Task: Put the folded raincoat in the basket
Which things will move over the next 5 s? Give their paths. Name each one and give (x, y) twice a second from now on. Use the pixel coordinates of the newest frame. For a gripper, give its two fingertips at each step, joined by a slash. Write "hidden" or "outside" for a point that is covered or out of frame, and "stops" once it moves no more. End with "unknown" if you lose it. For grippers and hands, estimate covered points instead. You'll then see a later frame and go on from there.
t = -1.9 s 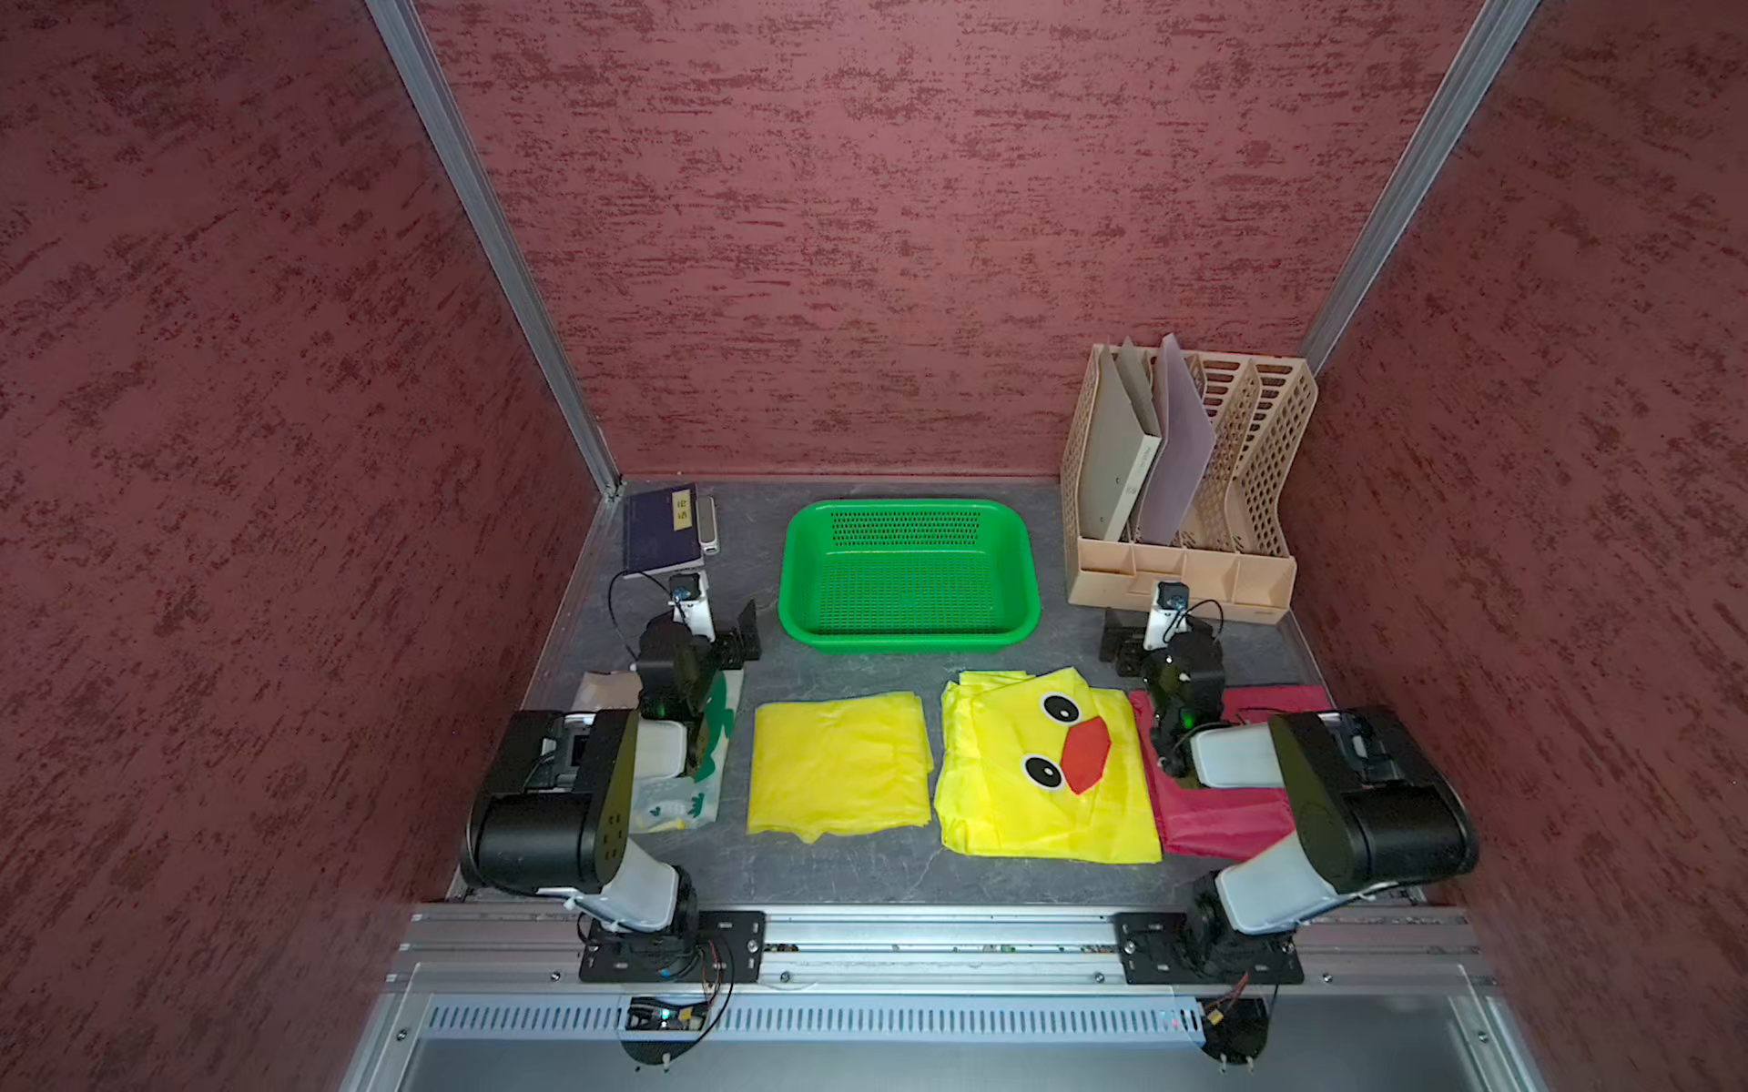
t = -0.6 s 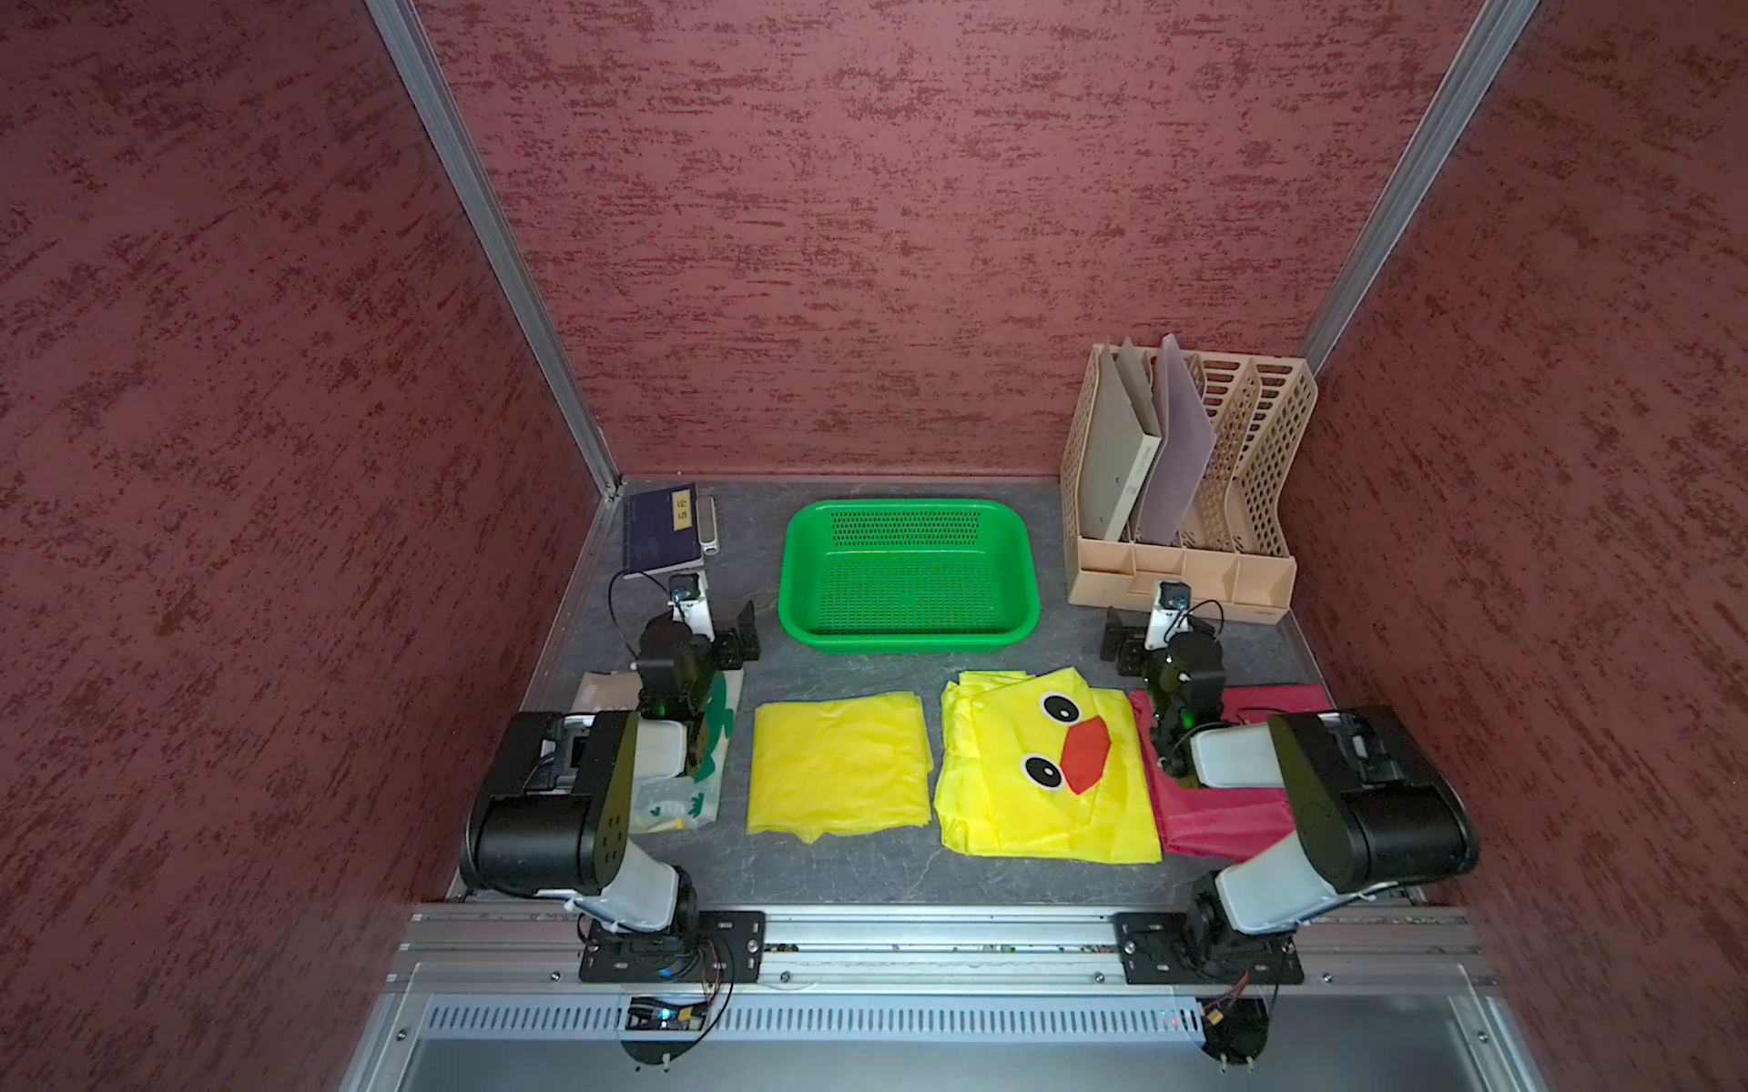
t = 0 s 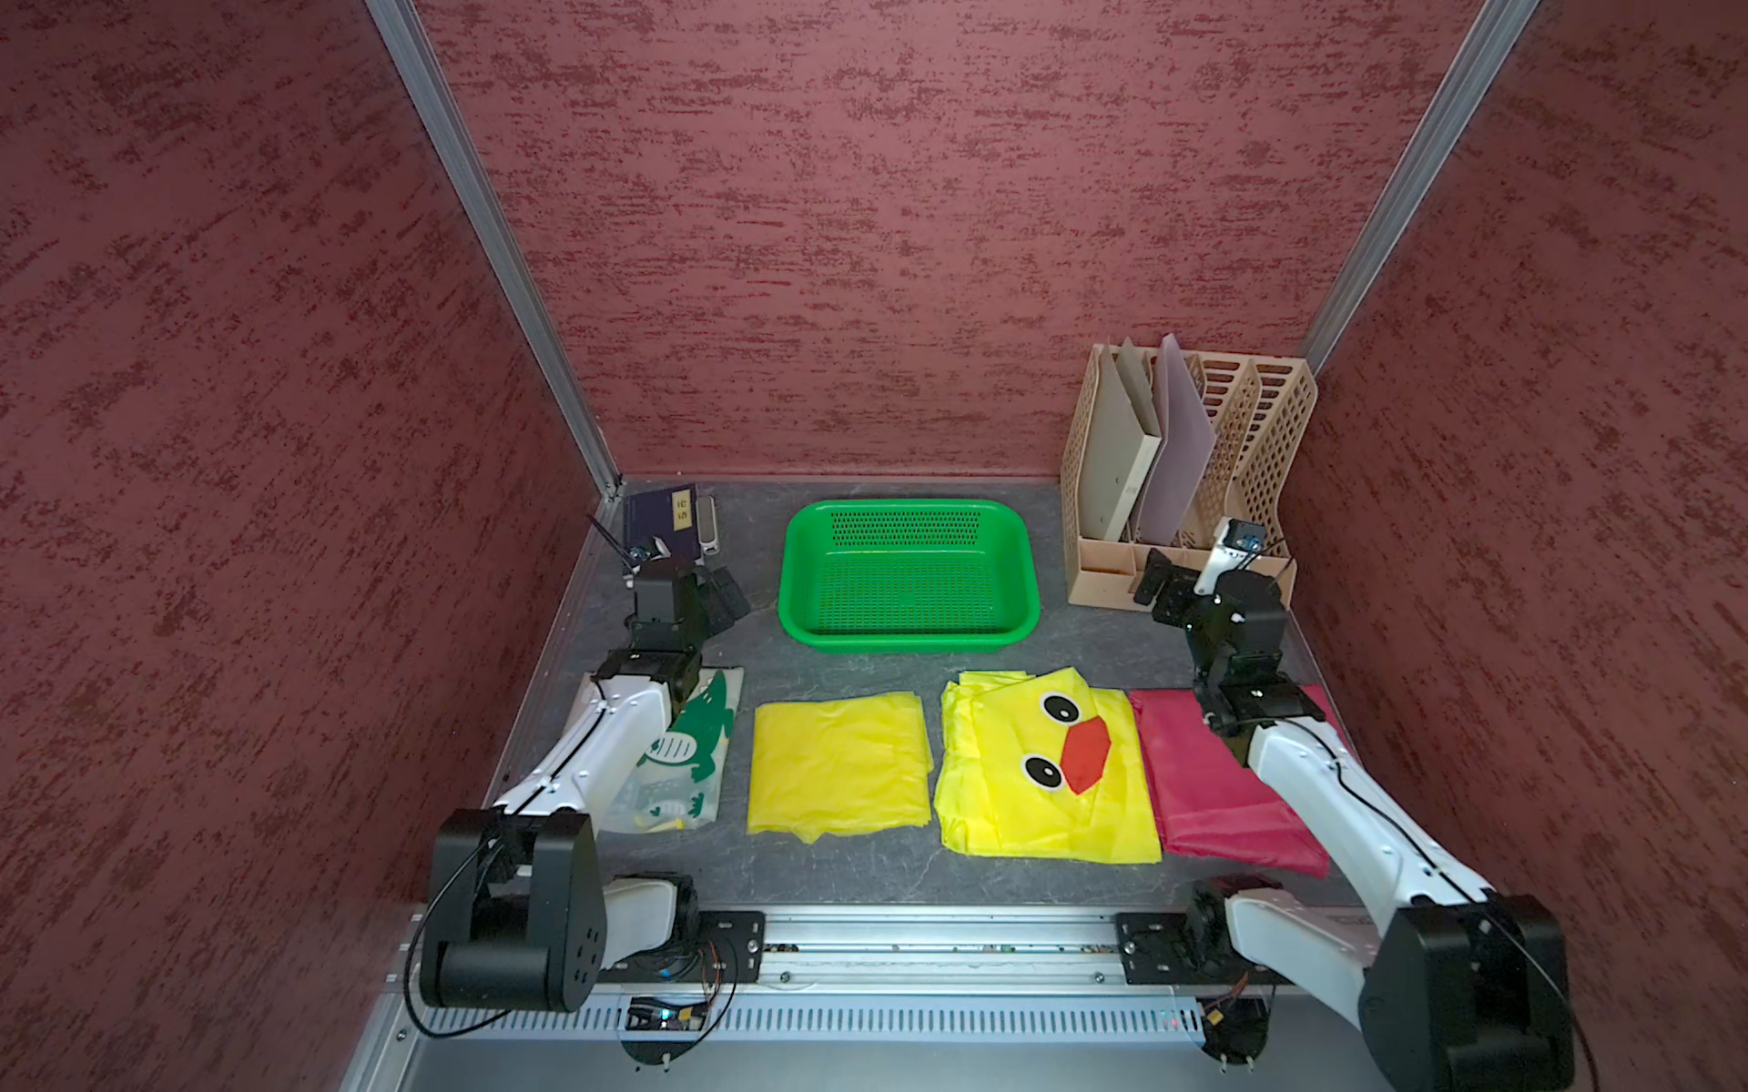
robot's left gripper: (667, 609)/(727, 579) (734, 650)/(792, 621) (755, 677)/(813, 647) (821, 708)/(880, 687) (768, 729)/(832, 701) (747, 770)/(809, 737) (735, 777)/(798, 745) (743, 779)/(804, 750) (746, 779)/(805, 752) (756, 776)/(807, 754) (774, 774)/(802, 762)
robot's right gripper: (1152, 552)/(1223, 569) (1106, 609)/(1164, 627) (1053, 643)/(1096, 656) (994, 674)/(1033, 681) (931, 717)/(972, 717) (884, 746)/(926, 739) (886, 749)/(931, 744) (898, 747)/(947, 742) (887, 746)/(936, 743) (877, 744)/(922, 741) (888, 746)/(912, 745)

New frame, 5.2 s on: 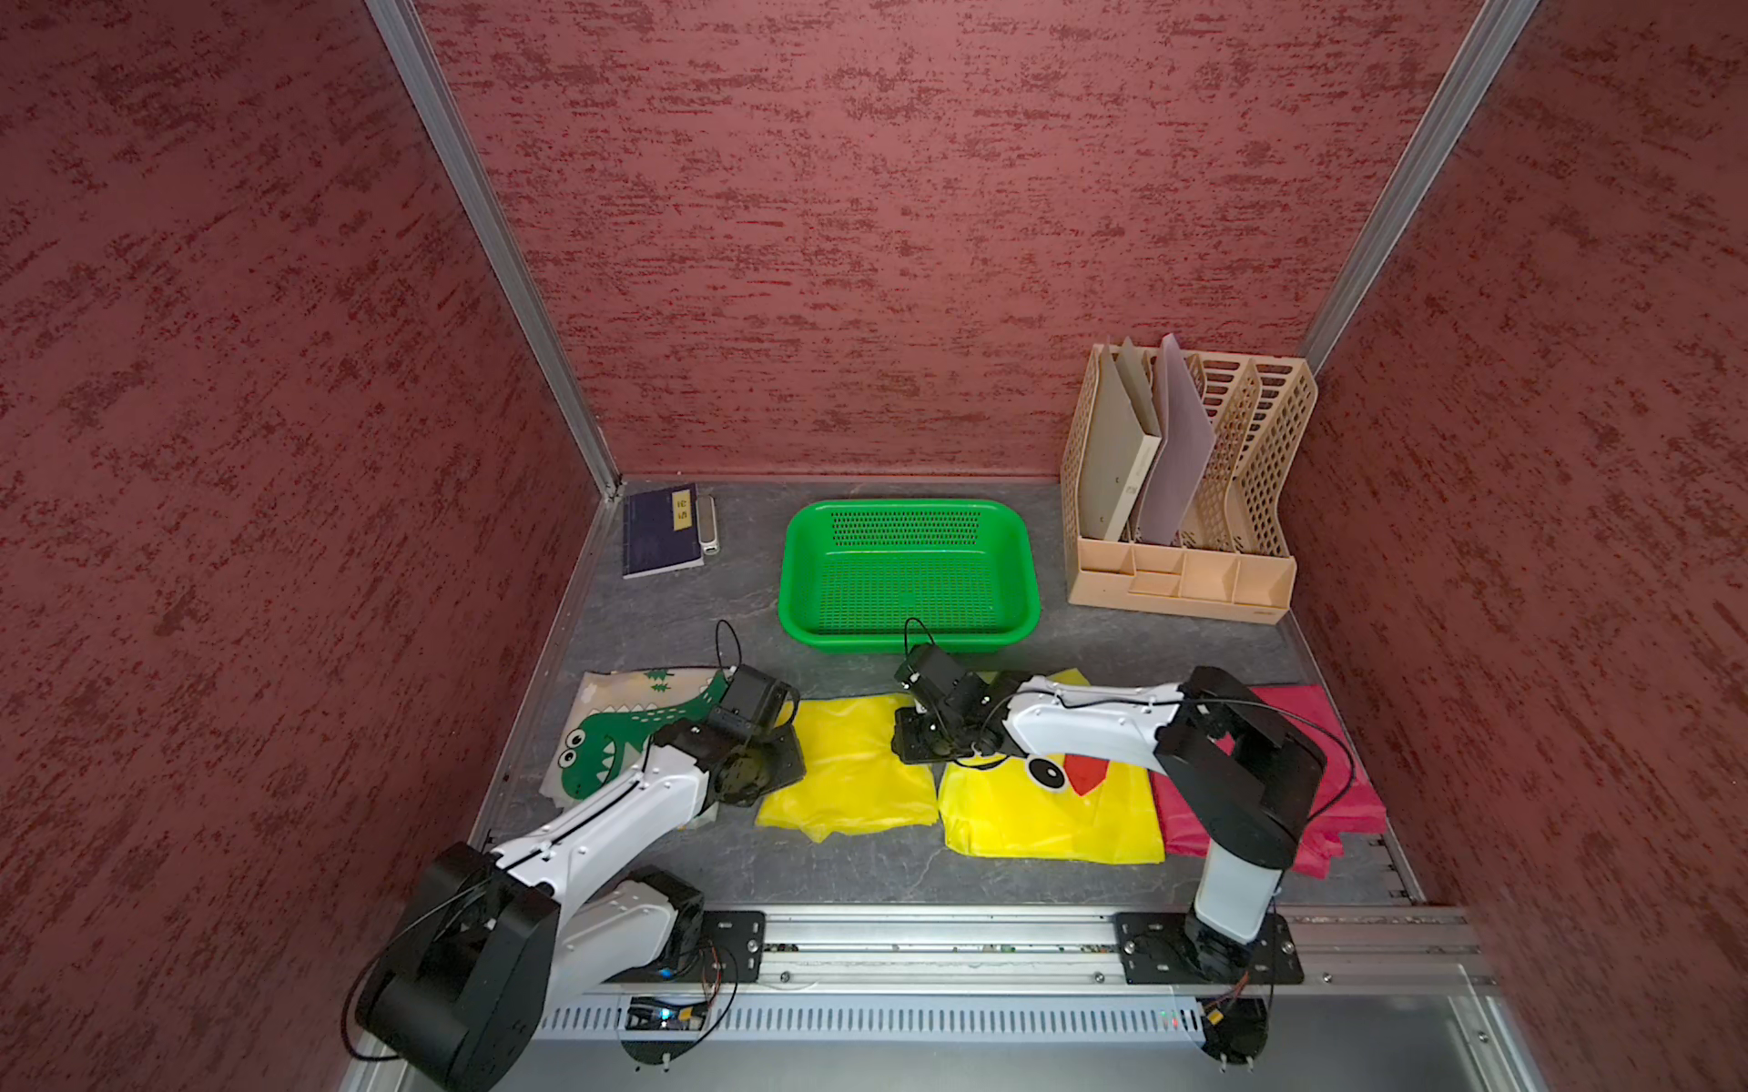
plain yellow folded raincoat: (849, 764) (852, 767) (855, 753) (860, 734) (871, 682) (893, 606) (893, 571) (904, 576) (904, 590) stops
robot's left gripper: (779, 773)/(800, 764) (792, 765)/(796, 763) (798, 750)/(802, 748) (804, 729)/(808, 728) (821, 674)/(826, 672) (847, 599)/(851, 598) (844, 562)/(847, 561) (848, 570)/(861, 565) (832, 547)/(892, 530) (813, 562)/(871, 542) (811, 615)/(868, 594)
robot's right gripper: (893, 748)/(909, 747) (899, 753)/(902, 752) (898, 739)/(901, 739) (906, 722)/(909, 722) (907, 676)/(910, 675) (935, 601)/(938, 601) (940, 556)/(942, 556) (948, 562)/(954, 562) (949, 553)/(982, 554) (1005, 552)/(1042, 551) (1035, 645)/(1072, 645)

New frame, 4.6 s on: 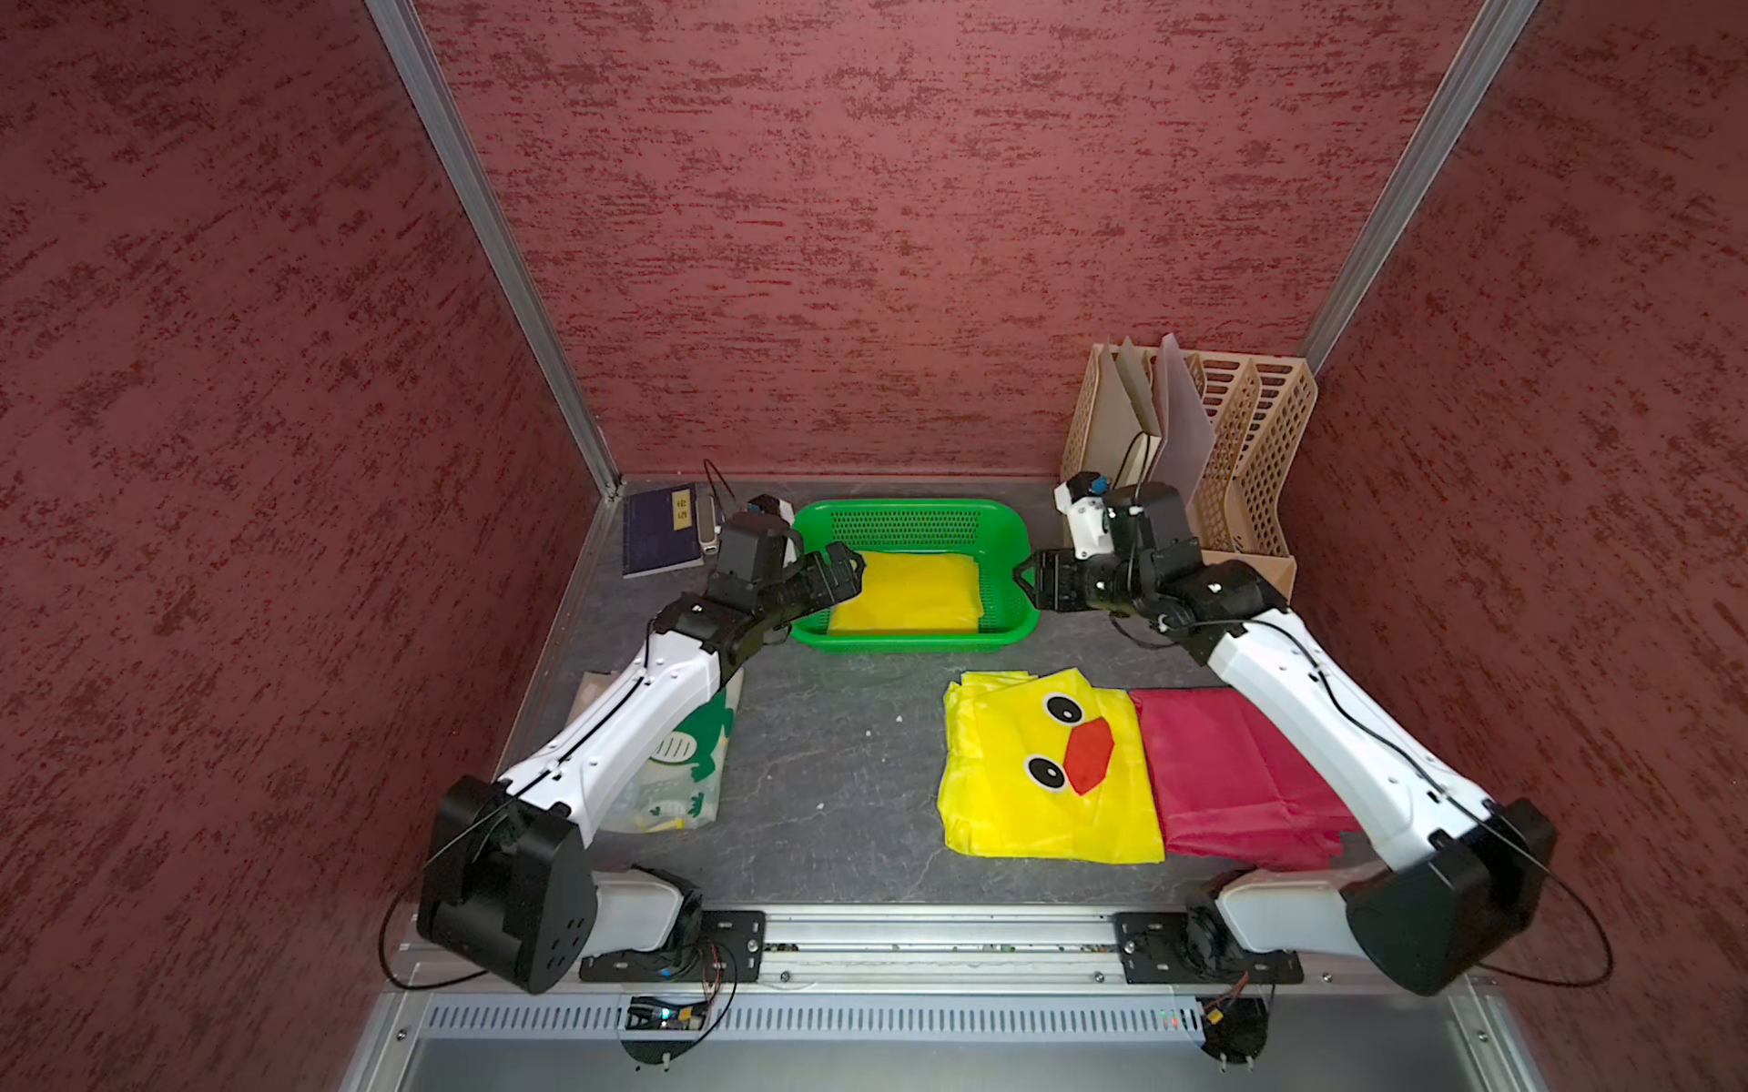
yellow duck-face folded raincoat: (1049, 767) (1049, 767) (1049, 767) (1029, 765) (1017, 766) (1013, 767) (1006, 768) (971, 777) stops
robot's left gripper: (804, 583)/(861, 561) (811, 635)/(870, 614) (809, 672)/(872, 651) (817, 684)/(880, 666) (819, 707)/(884, 692) (823, 728)/(887, 707) (829, 723)/(893, 705) (773, 761)/(836, 738) (800, 800)/(867, 783) (827, 808)/(887, 789) (853, 795)/(910, 779)
robot's right gripper: (1016, 572)/(1054, 571) (1036, 660)/(1073, 661) (1022, 744)/(1059, 747) (985, 770)/(1021, 770) (967, 732)/(1011, 730) (1012, 739)/(1014, 739) (1006, 746)/(1007, 746) (943, 770)/(944, 770) (999, 723)/(1050, 718) (1037, 749)/(1084, 753) (1026, 761)/(1069, 765)

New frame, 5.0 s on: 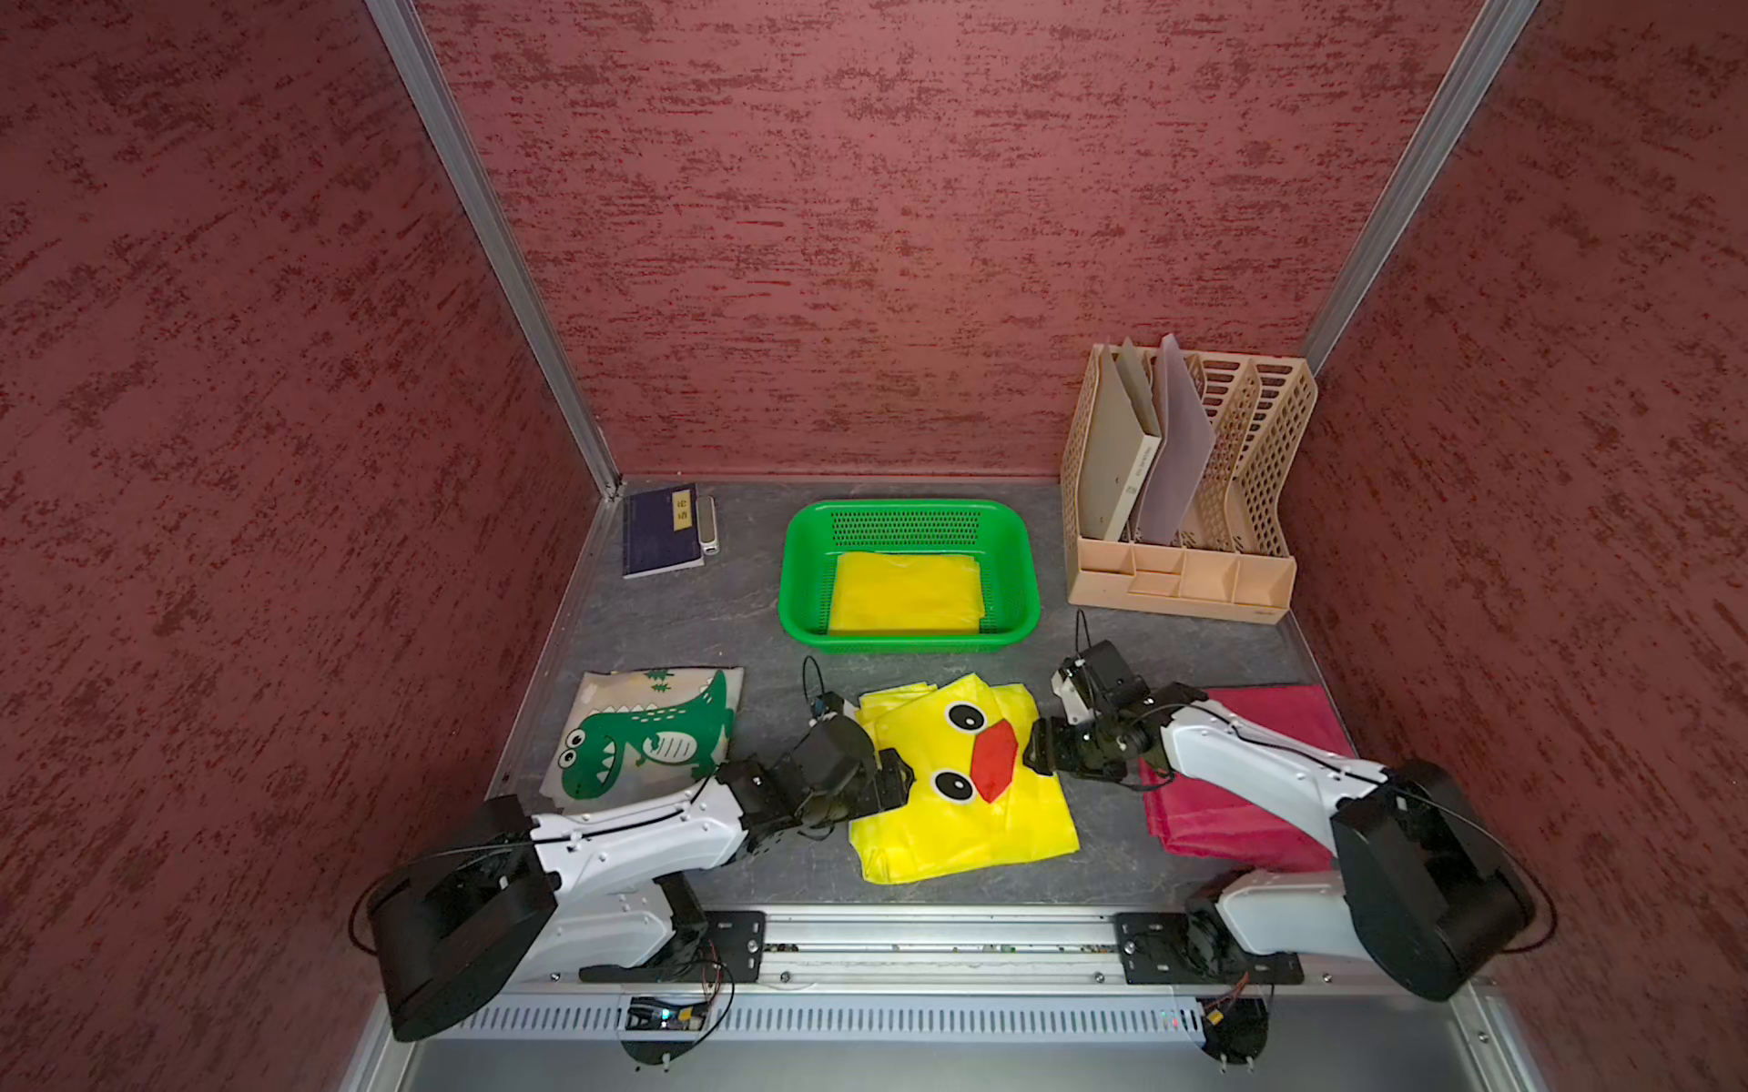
yellow duck-face folded raincoat: (959, 781) (963, 779) (961, 778) (959, 780) (960, 778) (961, 773) (961, 767) (964, 756) (966, 735) (952, 697) (931, 647)
robot's left gripper: (854, 794)/(911, 779) (863, 789)/(915, 776) (863, 788)/(900, 782) (882, 778)/(884, 778) (882, 769)/(885, 769) (884, 762)/(886, 762) (887, 748)/(889, 748) (888, 745)/(890, 744) (889, 730)/(891, 730) (878, 689)/(880, 688) (861, 639)/(863, 638)
robot's right gripper: (1025, 760)/(1068, 765) (1017, 753)/(1055, 761) (1019, 757)/(1047, 763) (1027, 773)/(1038, 776) (1033, 778)/(1035, 779) (1038, 766)/(1039, 767) (1042, 764)/(1044, 764) (1046, 756)/(1048, 756) (1050, 732)/(1052, 732) (1028, 684)/(1030, 684) (1008, 628)/(1010, 628)

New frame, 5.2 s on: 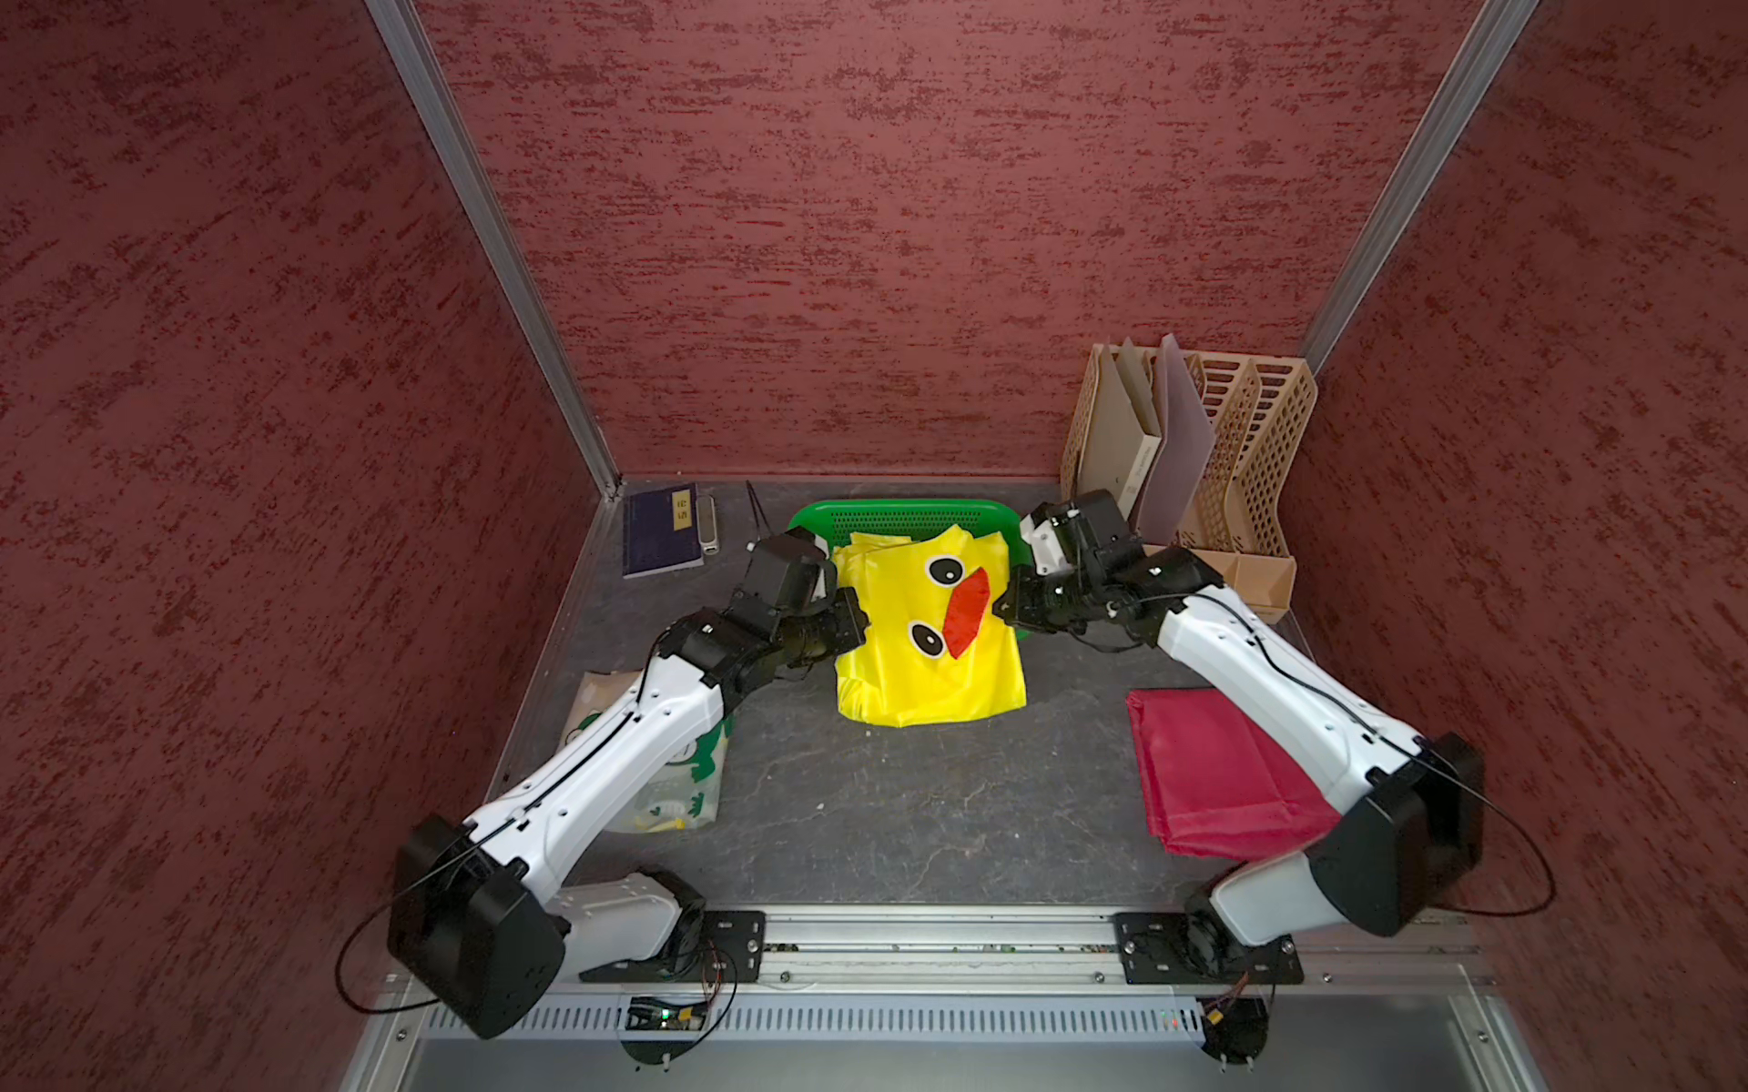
yellow duck-face folded raincoat: (929, 628) (908, 574) (899, 563) (899, 567) (905, 572) (904, 581) stops
robot's left gripper: (863, 620)/(865, 619) (846, 560)/(848, 559) (842, 550)/(843, 549) (839, 561)/(840, 560) (844, 562)/(846, 561) (828, 582)/(847, 575) (800, 575)/(857, 557) (790, 544)/(850, 530) (796, 635)/(857, 619) (771, 675)/(832, 651) (670, 716)/(729, 668)
robot's right gripper: (998, 608)/(1000, 608) (976, 558)/(977, 559) (968, 553)/(969, 553) (970, 563)/(972, 564) (978, 560)/(980, 561) (980, 576)/(981, 576) (968, 564)/(1006, 572) (1022, 541)/(1068, 546) (1107, 660)/(1166, 672) (1037, 688)/(1076, 696) (905, 708)/(942, 709)

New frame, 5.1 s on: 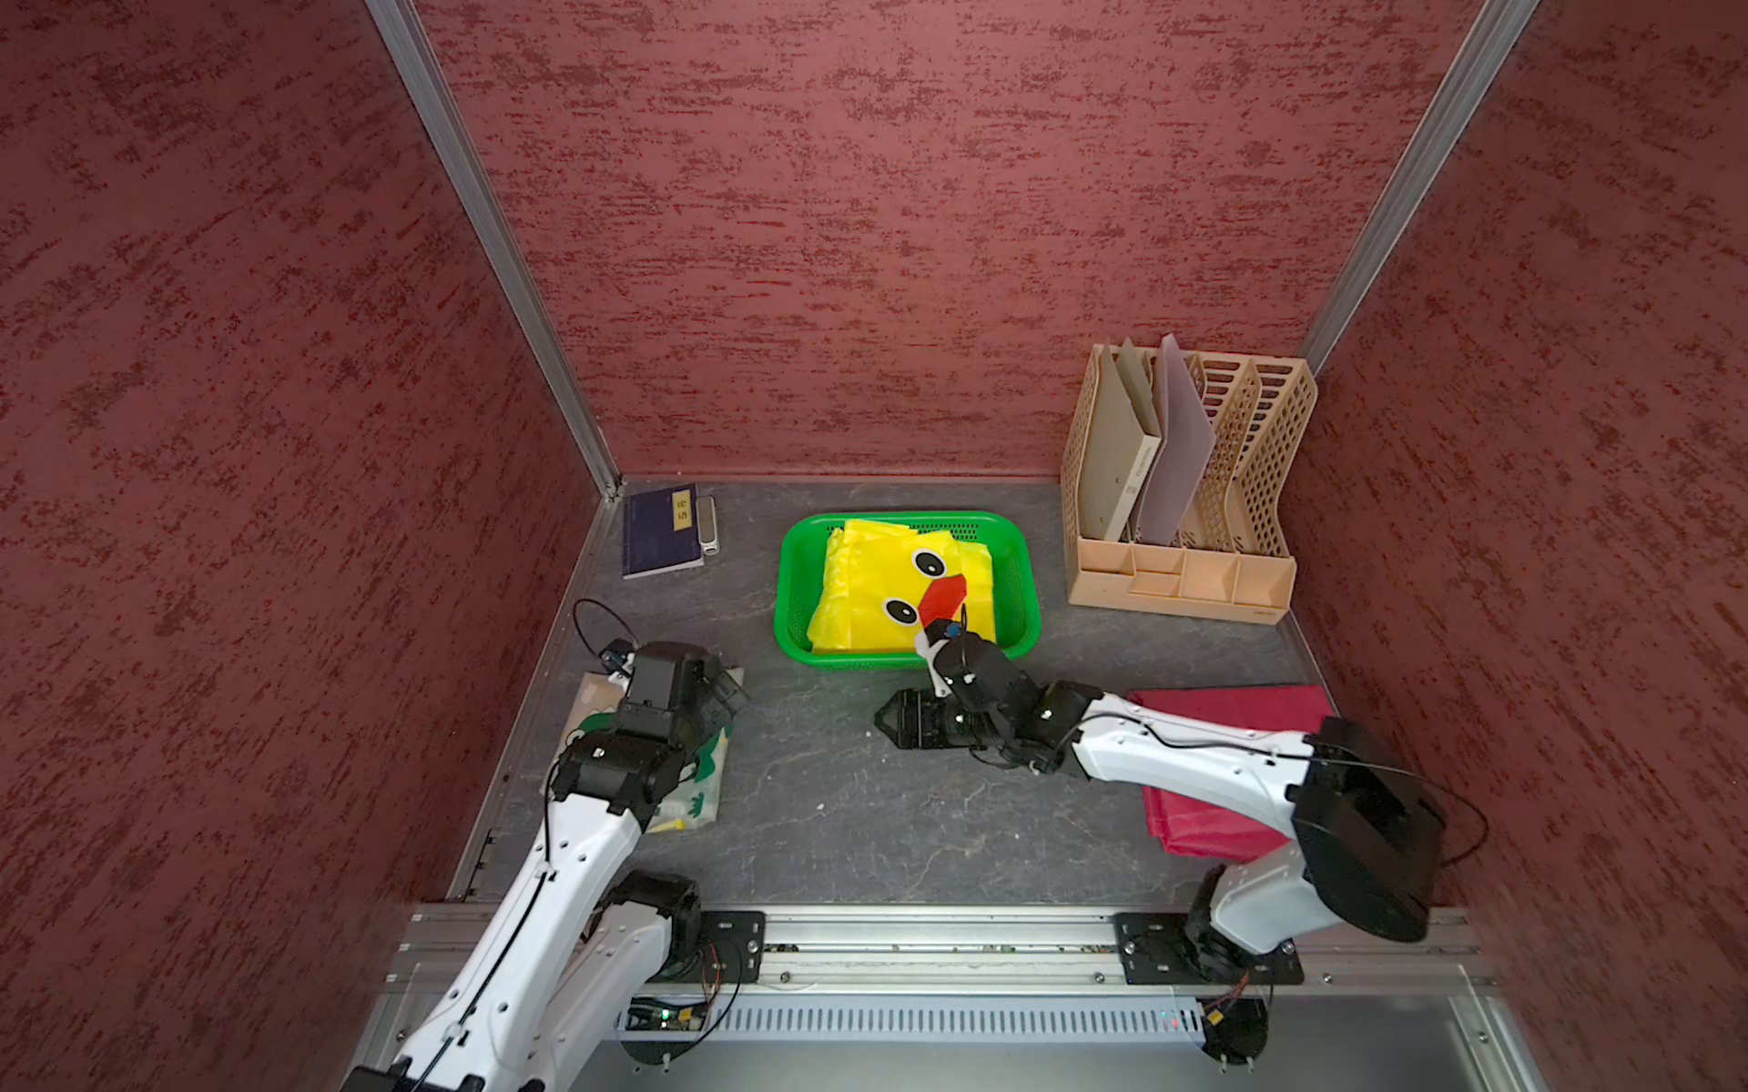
green dinosaur-print folded raincoat: (645, 748) (645, 748) (645, 748) (648, 749) (657, 753) (731, 776) (823, 790) (890, 781) stops
robot's left gripper: (666, 731)/(724, 681) (621, 707)/(674, 647) (617, 720)/(662, 657) (630, 724)/(672, 663) (638, 721)/(680, 662) (652, 722)/(696, 664) (717, 732)/(769, 688) (768, 764)/(828, 735) (776, 766)/(836, 741) (784, 774)/(840, 754) (802, 778)/(848, 763)
robot's right gripper: (878, 716)/(916, 716) (749, 720)/(790, 724) (717, 715)/(757, 722) (696, 725)/(732, 732) (716, 733)/(724, 734) (787, 753)/(791, 753) (901, 772)/(906, 771) (957, 780)/(998, 775) (972, 779)/(1022, 784) (949, 790)/(998, 797) (927, 777)/(969, 785)

